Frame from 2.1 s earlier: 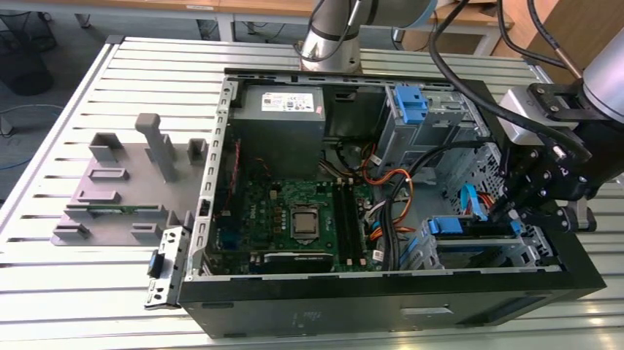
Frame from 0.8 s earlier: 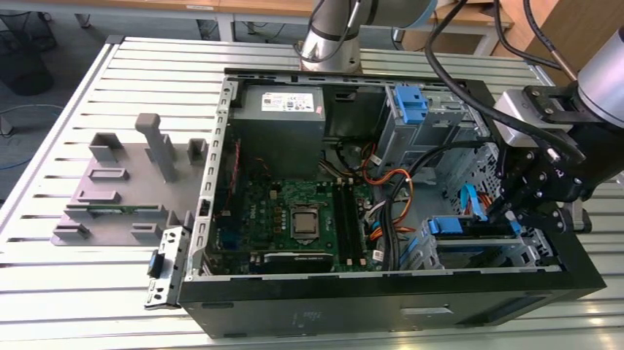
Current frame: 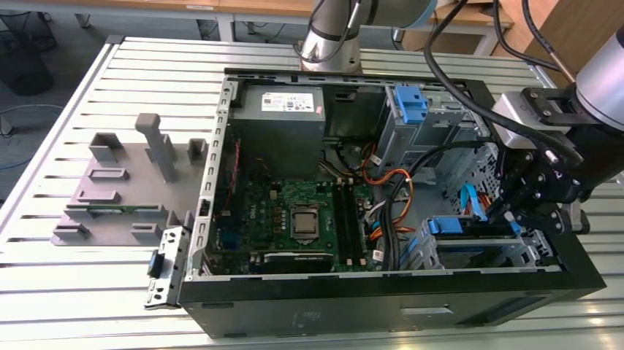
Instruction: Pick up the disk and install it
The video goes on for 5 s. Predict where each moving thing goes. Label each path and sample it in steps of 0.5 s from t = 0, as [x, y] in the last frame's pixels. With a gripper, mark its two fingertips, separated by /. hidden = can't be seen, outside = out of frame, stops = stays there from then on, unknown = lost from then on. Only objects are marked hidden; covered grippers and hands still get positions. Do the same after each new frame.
gripper: [503, 214]/[506, 219] [502, 215]/[505, 220] [502, 216]/[504, 220] [502, 216]/[504, 221] [502, 216]/[504, 221] [502, 215]/[504, 221] [501, 213]/[506, 223] [505, 208]/[510, 219] [510, 202]/[515, 213] stops

